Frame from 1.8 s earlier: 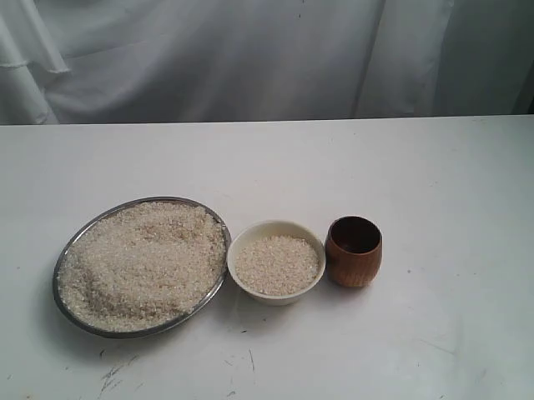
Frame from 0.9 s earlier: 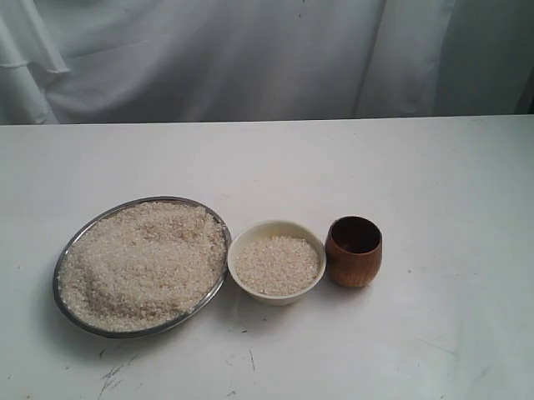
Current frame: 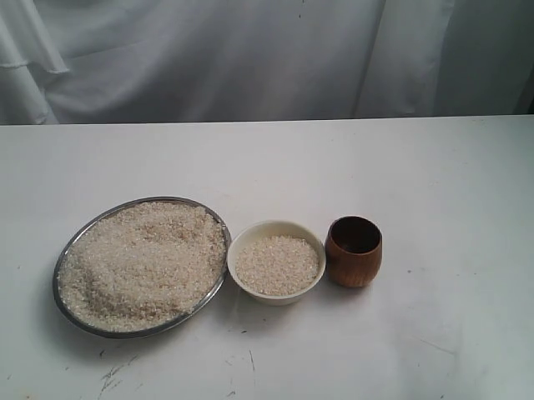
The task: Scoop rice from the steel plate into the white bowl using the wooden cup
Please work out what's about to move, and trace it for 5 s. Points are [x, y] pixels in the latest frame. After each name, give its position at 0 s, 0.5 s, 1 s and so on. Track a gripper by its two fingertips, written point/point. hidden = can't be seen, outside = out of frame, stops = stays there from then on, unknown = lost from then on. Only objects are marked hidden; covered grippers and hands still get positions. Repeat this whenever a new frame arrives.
robot's right gripper: outside [487, 190]/[487, 190] [446, 234]/[479, 222] [379, 278]/[415, 250] [378, 289]/[417, 257] [368, 271]/[427, 230] [346, 268]/[390, 227] [342, 266]/[385, 227] [337, 264]/[373, 226] [342, 267]/[373, 239] [341, 266]/[371, 237]

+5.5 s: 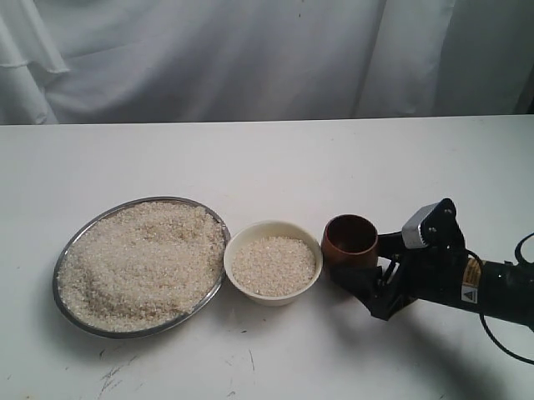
wooden cup: [350, 250] [358, 231] [362, 176] [285, 170] [206, 169] [165, 204] [156, 233] [154, 243] stops
robot's right gripper: [339, 268]/[368, 237] [347, 247]/[379, 217] [348, 197]/[387, 163] [267, 142]/[296, 87] [212, 180]/[208, 121] [195, 197]/[170, 148] [189, 222]/[153, 180] [190, 237]/[152, 196] [182, 255]/[153, 207] [176, 263]/[160, 209] [170, 266]/[168, 211]

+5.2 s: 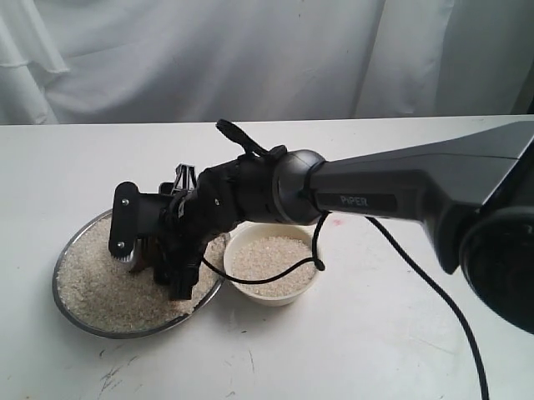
wooden cup: [159, 243] [200, 224] [242, 206] [284, 187] [287, 202] [291, 210] [282, 206] [273, 199] [270, 187] [257, 169] [194, 154]
robot's right gripper: [166, 267]/[168, 212] [156, 237]/[173, 184] [207, 200]/[230, 144] [296, 212]/[312, 154] [312, 220]/[307, 159] [323, 221]/[301, 165] [320, 213]/[288, 164] [308, 198]/[270, 156] [301, 181]/[257, 150] [303, 166]/[258, 137] [234, 165]/[214, 105]

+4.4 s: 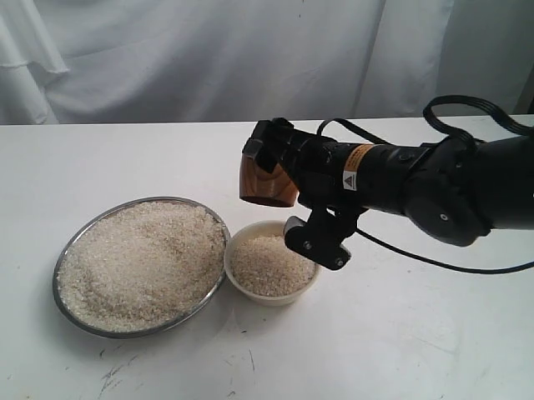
wooden cup: [270, 172] [206, 157] [160, 171] [130, 204] [128, 227] [135, 236] [137, 236] [142, 222] [167, 177] [255, 182] [297, 206]
robot's right gripper: [303, 166]/[258, 138] [268, 172]/[246, 114] [173, 161]/[146, 110] [162, 206]/[127, 168] [160, 243]/[124, 201] [168, 249]/[141, 202] [162, 251]/[149, 198] [164, 237]/[160, 183] [185, 193]/[182, 135] [289, 200]/[282, 140] [326, 219]/[307, 164]

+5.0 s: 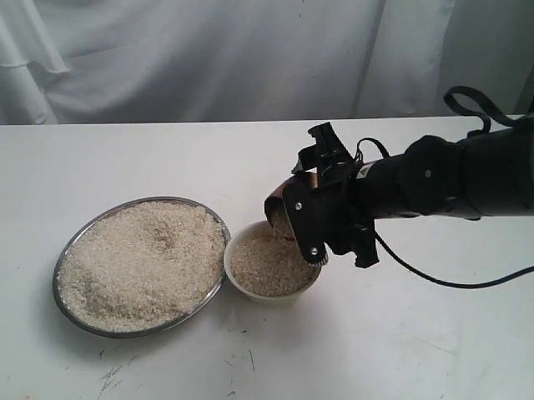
wooden cup: [297, 206] [294, 202] [280, 205] [272, 202] [266, 195] [262, 180] [275, 166] [296, 102] [350, 85] [366, 132] [360, 178]
robot's right gripper: [326, 219]/[307, 164] [327, 210]/[301, 159] [316, 208]/[280, 164] [308, 205]/[268, 166] [302, 189]/[258, 157] [298, 174]/[251, 146] [313, 183]/[289, 130] [299, 98]/[346, 50] [332, 83]/[389, 63] [350, 144]/[403, 128] [341, 196]/[387, 184]

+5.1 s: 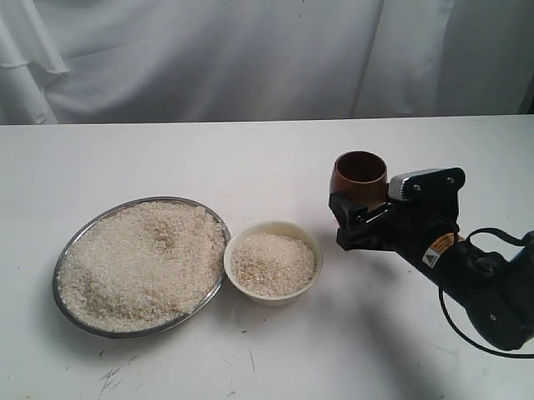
wooden cup: [359, 187] [345, 193] [332, 200] [324, 205] stops
robot's right gripper: [339, 193]/[385, 181] [320, 199]/[362, 183] [316, 208]/[356, 189] [310, 216]/[349, 196] [310, 218]/[349, 197] [308, 215]/[353, 191] [310, 143]/[358, 115] [379, 80]/[379, 80] [465, 15]/[465, 15] outside outside

